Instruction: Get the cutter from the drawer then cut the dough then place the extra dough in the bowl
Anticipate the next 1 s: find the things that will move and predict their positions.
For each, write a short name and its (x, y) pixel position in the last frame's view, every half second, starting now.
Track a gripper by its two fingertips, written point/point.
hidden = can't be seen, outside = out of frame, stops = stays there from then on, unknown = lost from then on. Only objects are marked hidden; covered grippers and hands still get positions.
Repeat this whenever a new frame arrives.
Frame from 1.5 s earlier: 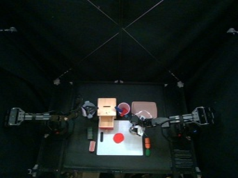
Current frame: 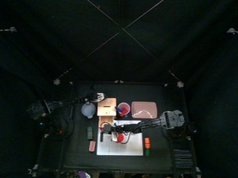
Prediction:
wooden drawer with red front: (106, 122) (107, 119) (107, 115)
right gripper: (113, 141)/(116, 141) (110, 135)/(114, 135) (107, 130)/(110, 130)

